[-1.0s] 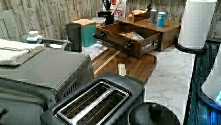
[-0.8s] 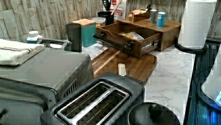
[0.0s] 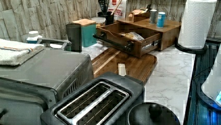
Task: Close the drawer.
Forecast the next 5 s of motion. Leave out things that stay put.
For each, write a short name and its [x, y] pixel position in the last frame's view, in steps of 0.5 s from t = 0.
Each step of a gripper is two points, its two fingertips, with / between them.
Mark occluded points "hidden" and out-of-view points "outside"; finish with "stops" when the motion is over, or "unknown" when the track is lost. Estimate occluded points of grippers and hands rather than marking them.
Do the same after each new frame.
wooden drawer with black handle: [127, 39] [127, 39] [127, 39] [127, 39] [127, 39] [127, 39] [129, 38] [133, 36] [142, 34] [146, 32] [146, 32]
black robot gripper: [104, 15]/[106, 15] [103, 27]/[105, 27] [98, 35]/[100, 35] [100, 41]/[102, 41] [101, 47]/[103, 46] [104, 50]/[106, 49] [109, 47]/[111, 47] [115, 44]/[117, 44] [125, 40]/[127, 40] [129, 38]/[131, 38] [129, 38]/[131, 38]

